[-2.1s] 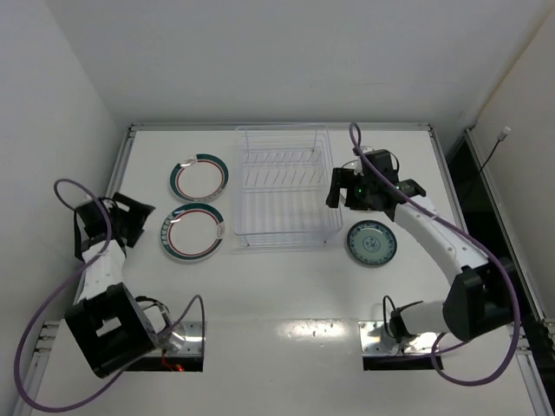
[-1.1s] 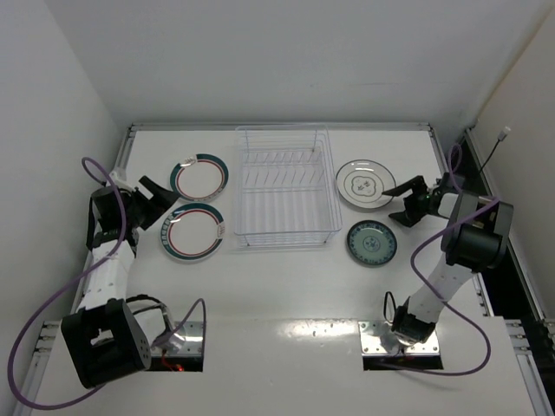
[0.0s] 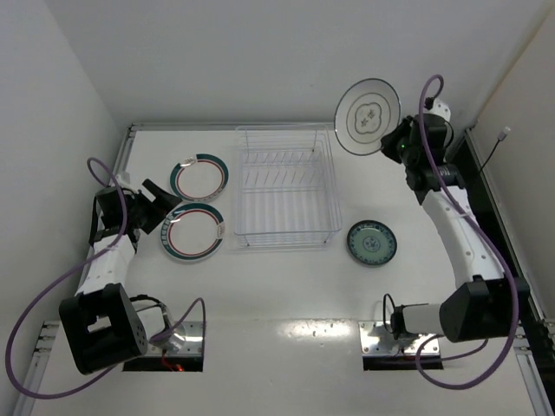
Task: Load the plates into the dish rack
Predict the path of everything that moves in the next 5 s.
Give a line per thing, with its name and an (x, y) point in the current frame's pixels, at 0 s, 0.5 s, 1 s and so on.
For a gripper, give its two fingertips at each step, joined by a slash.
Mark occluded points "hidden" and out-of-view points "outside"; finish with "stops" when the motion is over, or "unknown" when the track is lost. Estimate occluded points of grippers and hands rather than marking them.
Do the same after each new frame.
white plate with thin dark rim: (368, 117) (335, 149) (326, 145) (318, 150) (316, 151) (317, 156) stops
small blue-green patterned plate: (372, 243) (372, 243) (372, 243) (372, 243) (372, 243) (372, 243) (371, 242) (371, 227) (369, 171) (331, 114) hidden
robot's right gripper: (383, 139)/(384, 139) (350, 160)/(350, 161) (336, 156)/(336, 156) (328, 165)/(329, 165) (330, 172)/(335, 173) (361, 193)/(368, 197) (387, 255)/(390, 262) (378, 254)/(378, 254) (385, 174)/(385, 174) (344, 129)/(344, 129) (329, 134)/(329, 134)

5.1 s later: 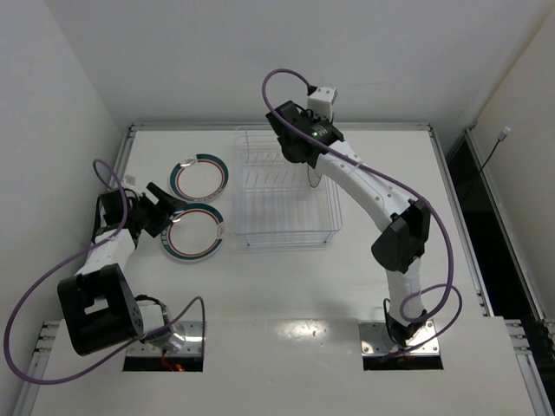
plate with green and red rim: (193, 231) (193, 231) (193, 231) (191, 232) (186, 233) (181, 235) (180, 235) (180, 235) (184, 233) (192, 217) (184, 185)
robot's left gripper: (173, 218)/(186, 203) (173, 218)/(186, 203) (174, 218)/(186, 203) (171, 220)/(183, 204) (160, 248)/(168, 228) (164, 244)/(172, 225) (141, 245)/(152, 224) (150, 256)/(158, 238) (165, 258)/(170, 244) (181, 243)/(181, 243) (166, 205)/(166, 205)
robot's right gripper: (328, 135)/(328, 135) (316, 157)/(316, 157) (313, 167)/(313, 167) (301, 152)/(313, 155) (303, 106)/(319, 112) (297, 117)/(313, 122) (298, 117)/(313, 122) (301, 120)/(316, 125) (306, 121)/(321, 127) (309, 122)/(323, 128) (281, 121)/(293, 128)

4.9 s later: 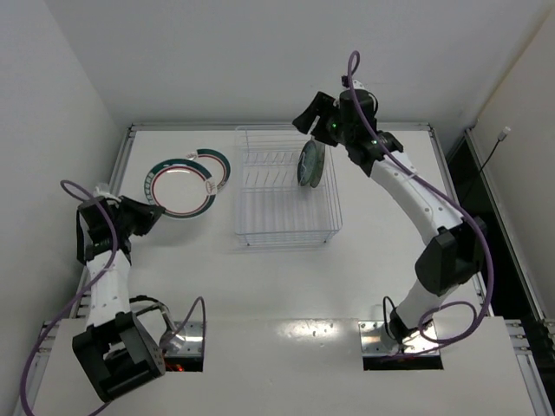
plate with green and red rim: (180, 188) (195, 173) (212, 168) (258, 139) (299, 142) (303, 149) (304, 148) (306, 151) (301, 159) stops
robot's left gripper: (164, 208)/(164, 208) (177, 193)/(177, 193) (195, 188)/(195, 188) (175, 207)/(185, 190) (169, 219)/(182, 203) (173, 233)/(186, 218) (174, 233)/(187, 218) (175, 234)/(188, 219) (175, 235)/(188, 219) (174, 225)/(186, 208) (176, 221)/(186, 204)
robot's right gripper: (295, 122)/(310, 129) (251, 153)/(255, 164) (228, 158)/(229, 158) (278, 143)/(278, 143) (313, 131)/(313, 131) (313, 134)/(314, 134) (313, 135)/(313, 135) (321, 132)/(322, 132) (309, 147)/(310, 147) (301, 149)/(308, 148) (295, 105)/(313, 104)

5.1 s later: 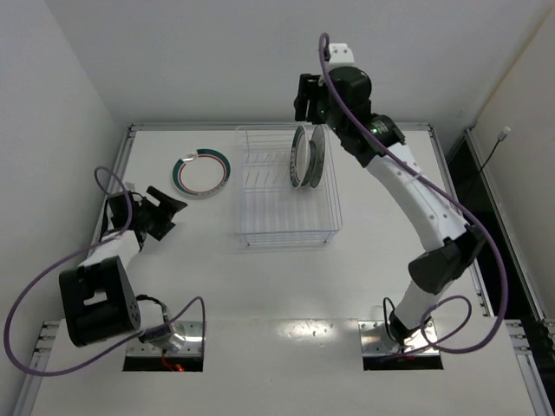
plate with green and red rim: (201, 172) (203, 172) (210, 170) (173, 142) (199, 125) (246, 143) (252, 142) (258, 159) hidden hidden (292, 153)
robot's left gripper: (177, 220)/(187, 204) (184, 197)/(192, 182) (192, 184)/(193, 184) (150, 155)/(150, 155) (199, 160)/(199, 160) (220, 159)/(220, 159) (181, 162)/(196, 147) (167, 193)/(183, 177) (164, 195)/(180, 179) (164, 199)/(180, 183) (163, 200)/(180, 185)
robot's right gripper: (297, 102)/(315, 101) (327, 88)/(348, 89) (351, 90)/(371, 94) (324, 100)/(339, 104) (270, 136)/(267, 148) (256, 140)/(256, 141) (261, 133)/(262, 133) (263, 149)/(265, 148) (295, 153)/(297, 152) (301, 144)/(303, 144) (298, 140)/(299, 139)

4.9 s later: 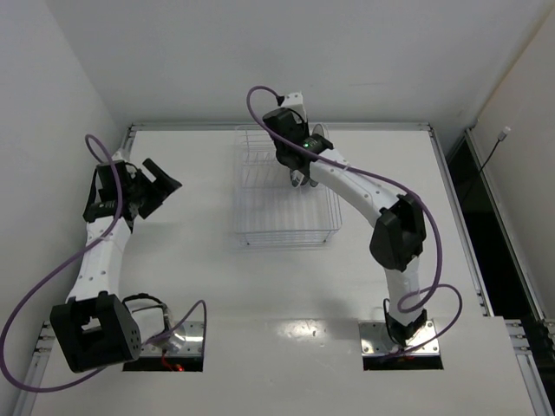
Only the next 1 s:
robot's right gripper: (300, 139)/(301, 139) (294, 145)/(296, 145) (289, 146)/(295, 145)

